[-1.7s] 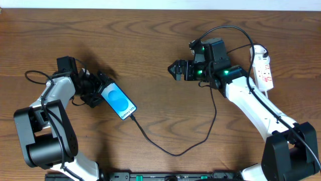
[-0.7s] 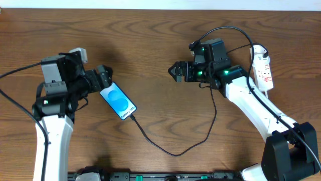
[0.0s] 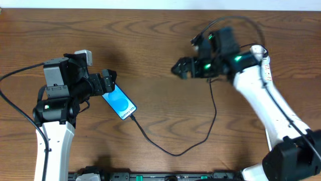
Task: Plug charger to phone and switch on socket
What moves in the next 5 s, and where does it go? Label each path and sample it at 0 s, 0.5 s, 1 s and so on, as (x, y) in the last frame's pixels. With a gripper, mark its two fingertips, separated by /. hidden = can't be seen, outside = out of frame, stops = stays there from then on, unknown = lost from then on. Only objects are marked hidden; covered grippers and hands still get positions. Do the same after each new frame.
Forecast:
robot's right gripper: (173, 70)/(193, 70) (238, 48)/(260, 53) (266, 57)/(286, 66) (264, 57)/(282, 64) (260, 57)/(279, 62) (256, 58)/(273, 62) (252, 60)/(268, 64) (251, 60)/(268, 65) (249, 61)/(265, 67) (250, 61)/(268, 66) (251, 59)/(268, 65)

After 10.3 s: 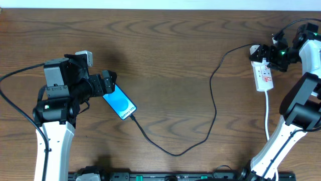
robot's left gripper: (92, 77)/(115, 74) (92, 77)/(115, 74) (92, 77)/(115, 74) (92, 77)/(115, 74) (92, 77)/(115, 74) (92, 77)/(115, 74) (92, 82)/(115, 79) (87, 83)/(114, 84) (86, 92)/(113, 95) (83, 102)/(109, 102) (80, 103)/(106, 102)
robot's right gripper: (250, 58)/(267, 66) (250, 59)/(266, 67) (251, 60)/(266, 68) (271, 56)/(292, 65) (280, 48)/(304, 57) stops

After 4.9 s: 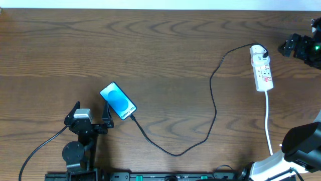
robot's right gripper: (280, 48)/(304, 58) (280, 48)/(304, 58) (280, 48)/(304, 58) (280, 48)/(304, 58) (280, 48)/(304, 58) (280, 48)/(304, 58) (278, 39)/(303, 48) (244, 38)/(270, 37) (239, 74)/(268, 71) (238, 94)/(266, 94) (245, 101)/(273, 106)

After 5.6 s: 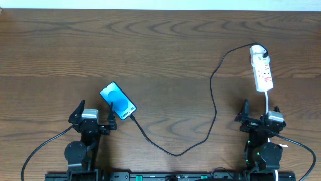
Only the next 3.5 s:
robot's right gripper: (247, 100)/(275, 107) (240, 102)/(269, 104) stops

